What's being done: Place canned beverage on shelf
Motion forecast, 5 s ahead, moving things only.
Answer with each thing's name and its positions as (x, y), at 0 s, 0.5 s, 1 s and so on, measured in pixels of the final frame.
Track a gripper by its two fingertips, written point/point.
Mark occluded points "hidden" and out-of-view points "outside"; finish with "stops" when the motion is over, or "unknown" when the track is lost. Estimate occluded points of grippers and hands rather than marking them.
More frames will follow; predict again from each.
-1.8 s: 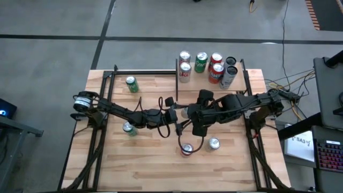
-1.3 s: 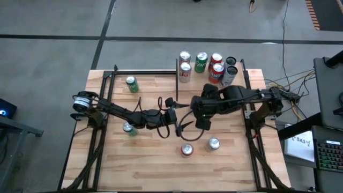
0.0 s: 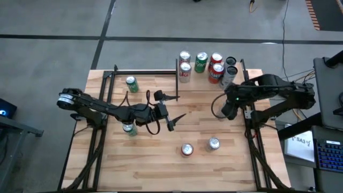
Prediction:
tall silver can with black top: (227, 108) (222, 96) (244, 47) (239, 51) (237, 55) (235, 58) (233, 53) (232, 47) (220, 89) (223, 112) (224, 113)
robot's right gripper: (225, 110)/(230, 104) (223, 96)/(227, 90) (242, 50)/(252, 46) (242, 45)/(252, 41) (238, 50)/(247, 46) (240, 52)/(250, 48) (242, 49)/(252, 45) (241, 39)/(250, 34) (224, 87)/(226, 80) (223, 111)/(227, 106) (234, 103)/(238, 96)

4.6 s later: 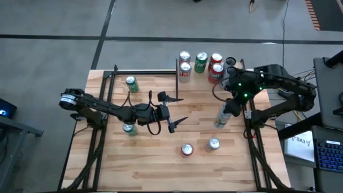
tall silver can with black top: (223, 115) (225, 113) (226, 110) (226, 108) (222, 109) (219, 109) (216, 109) (215, 112) (204, 111) (193, 106) (191, 103)
robot's left gripper: (184, 100)/(188, 116) (184, 98)/(188, 115) (184, 98)/(188, 115) (194, 109)/(196, 126) (209, 107)/(212, 123) (218, 104)/(222, 119) (221, 106)/(223, 120) (221, 112)/(222, 120) (212, 108)/(212, 118) (198, 103)/(199, 112) (196, 98)/(198, 108)
robot's right gripper: (225, 112)/(228, 106) (236, 99)/(240, 93) (230, 101)/(235, 95) (226, 109)/(229, 102) (222, 111)/(226, 104) (220, 111)/(224, 104) (216, 111)/(219, 104) (214, 111)/(217, 100) (219, 104)/(220, 92) (202, 112)/(205, 98) (190, 108)/(196, 96)

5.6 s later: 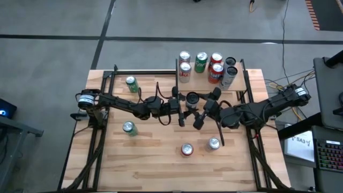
tall silver can with black top: (192, 103) (201, 100) (213, 96) (228, 92) (242, 89) (247, 84) (247, 83) (247, 83) (247, 82) stops
robot's left gripper: (196, 98)/(199, 108) (196, 97)/(199, 109) (196, 97)/(199, 112) (193, 92)/(198, 107) stops
robot's right gripper: (187, 104)/(194, 93) (188, 101)/(193, 93) (212, 96)/(219, 90) (224, 96)/(230, 90) (237, 89)/(242, 82) (242, 83)/(248, 77) (243, 82)/(249, 76) (243, 80)/(250, 75) stops

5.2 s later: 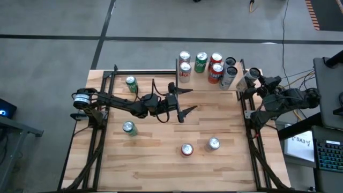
robot's left gripper: (193, 90)/(197, 105) (193, 91)/(198, 105) (193, 92)/(197, 108) (192, 92)/(197, 108) (192, 93)/(196, 109) (193, 95)/(196, 110) (193, 95)/(196, 111) (191, 97)/(194, 113) (185, 98)/(189, 113) stops

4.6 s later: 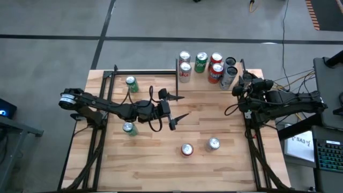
robot's right gripper: (236, 77)/(248, 74) (238, 76)/(249, 74) (240, 74)/(249, 73) (243, 70)/(252, 70) (245, 68)/(254, 68) (244, 66)/(253, 67) (242, 66)/(251, 67) (241, 66)/(251, 67) (242, 66)/(252, 66) (244, 64)/(255, 65) (244, 64)/(255, 65)

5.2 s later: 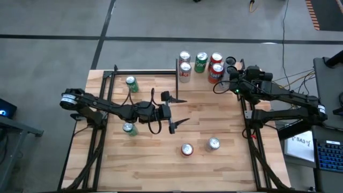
tall silver can with black top: (239, 80) (239, 80) (239, 80) (239, 80) (241, 79) (245, 76) (248, 74) (247, 75) (242, 80) (237, 86) (236, 87)
robot's left gripper: (187, 101)/(190, 117) (187, 100)/(190, 116) (187, 100)/(190, 116) (187, 100)/(190, 116) (187, 100)/(190, 116) (191, 104)/(193, 119) (192, 102)/(194, 118) (192, 102)/(194, 117) (202, 97)/(202, 114) (222, 86)/(225, 100) (232, 84)/(235, 97)
robot's right gripper: (243, 65)/(254, 65) (244, 65)/(253, 66) (244, 66)/(253, 66) (244, 65)/(254, 66) (246, 63)/(256, 64) (248, 57)/(258, 57) (249, 54)/(259, 54) (248, 55)/(258, 54) (237, 60)/(246, 57) (229, 67)/(235, 63) (228, 69)/(234, 64)

